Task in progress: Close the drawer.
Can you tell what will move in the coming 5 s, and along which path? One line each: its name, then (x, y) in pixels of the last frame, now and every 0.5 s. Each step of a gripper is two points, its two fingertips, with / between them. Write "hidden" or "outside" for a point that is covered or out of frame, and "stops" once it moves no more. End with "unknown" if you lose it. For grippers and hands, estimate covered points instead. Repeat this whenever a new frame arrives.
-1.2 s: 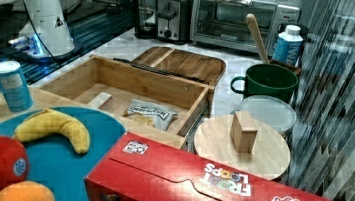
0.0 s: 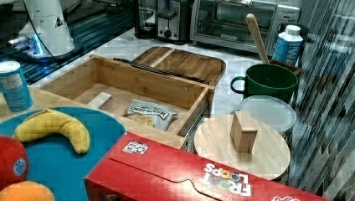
wooden drawer with black handle: (132, 102) (132, 102) (132, 102) (132, 102) (132, 102) (132, 103) (130, 104) (123, 110) (110, 122) (93, 137) (77, 153)
robot gripper: outside outside outside (192, 47)/(195, 47) (179, 59)/(182, 60) (166, 72)/(169, 73) (166, 75)/(170, 76) (163, 81)/(166, 82) (154, 91)/(158, 92) (143, 105)/(147, 106) (131, 118)/(135, 120)

